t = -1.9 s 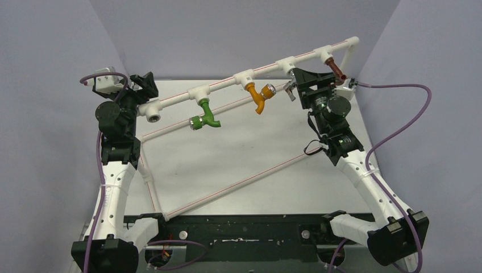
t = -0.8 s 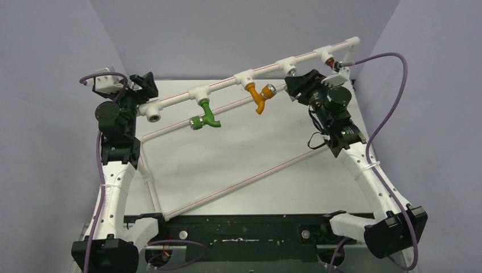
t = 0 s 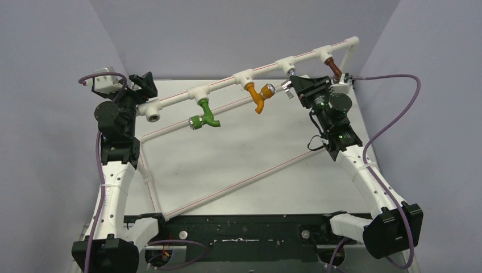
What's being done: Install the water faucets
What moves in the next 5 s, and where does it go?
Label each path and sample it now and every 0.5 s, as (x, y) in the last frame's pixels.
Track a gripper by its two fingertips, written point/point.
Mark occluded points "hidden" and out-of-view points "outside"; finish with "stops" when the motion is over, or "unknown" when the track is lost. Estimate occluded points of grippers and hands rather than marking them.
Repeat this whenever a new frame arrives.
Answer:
robot's right gripper: (291, 79)/(292, 82) (292, 79)/(291, 82) (297, 75)/(293, 85) (297, 80)/(293, 94) (300, 90)/(306, 100) (303, 97)/(322, 92) (301, 101)/(320, 87) (296, 92)/(309, 77) (291, 87)/(300, 74) (293, 80)/(296, 77) (295, 80)/(299, 78)

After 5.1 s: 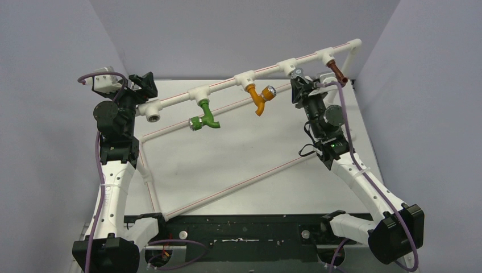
robot's right gripper: (295, 80)/(300, 79) (296, 78)/(298, 80) (297, 80)/(296, 83) (287, 85)/(284, 96) (297, 98)/(299, 110) (300, 98)/(315, 99) (294, 99)/(314, 84) (295, 94)/(308, 78) (296, 84)/(306, 73) (297, 81)/(300, 79) (293, 84)/(298, 82)

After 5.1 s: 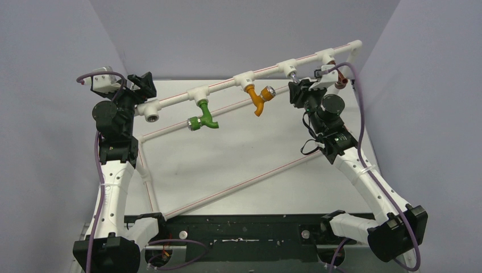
robot's right gripper: (292, 83)/(296, 83) (290, 81)/(292, 84) (292, 81)/(292, 85) (295, 78)/(291, 88) (301, 83)/(297, 97) (307, 95)/(315, 105) (297, 101)/(319, 92) (293, 100)/(309, 83) (291, 89)/(302, 76) (293, 82)/(296, 79) (294, 82)/(298, 80)

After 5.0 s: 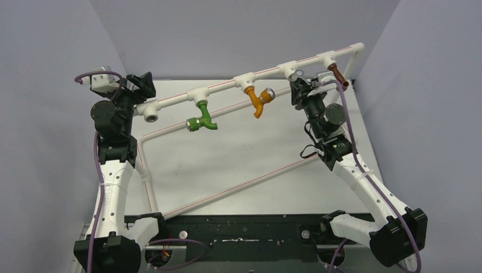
chrome faucet: (298, 79) (303, 82) (304, 86) (304, 87) (304, 87) (304, 87) (304, 87) (304, 87) (302, 88) (301, 89) (297, 90)
robot's right gripper: (294, 82)/(298, 81) (295, 82)/(297, 84) (298, 85)/(297, 88) (297, 84)/(293, 95) (302, 95)/(303, 109) (301, 102)/(317, 106) (304, 100)/(328, 86) (293, 100)/(307, 81) (295, 90)/(303, 79) (296, 86)/(300, 83) (292, 86)/(297, 86)

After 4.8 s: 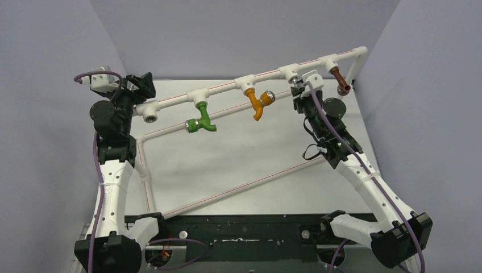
robot's right gripper: (294, 87)/(299, 85) (292, 86)/(295, 88) (293, 84)/(293, 88) (295, 81)/(292, 90) (304, 84)/(299, 97) (305, 97)/(315, 101) (292, 105)/(312, 91) (291, 93)/(306, 80) (293, 83)/(298, 80) (294, 81)/(300, 80) (297, 82)/(300, 85)

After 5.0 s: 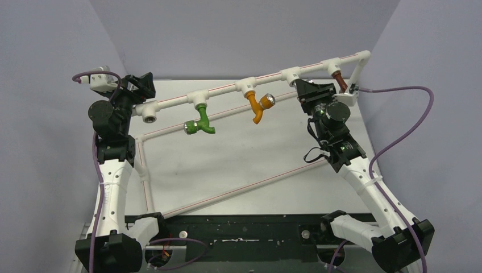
chrome faucet: (304, 87) (304, 89) (304, 90) (304, 90) (304, 90) (304, 90) (304, 90) (303, 91) (300, 93) (295, 94) (294, 96)
robot's right gripper: (298, 83)/(299, 86) (299, 84)/(297, 88) (300, 90)/(296, 104) (309, 100)/(316, 110) (303, 100)/(325, 90) (290, 113)/(304, 93) (298, 96)/(308, 81) (296, 89)/(298, 86) (296, 88)/(300, 86) (298, 86)/(301, 87) (301, 87)/(301, 90)

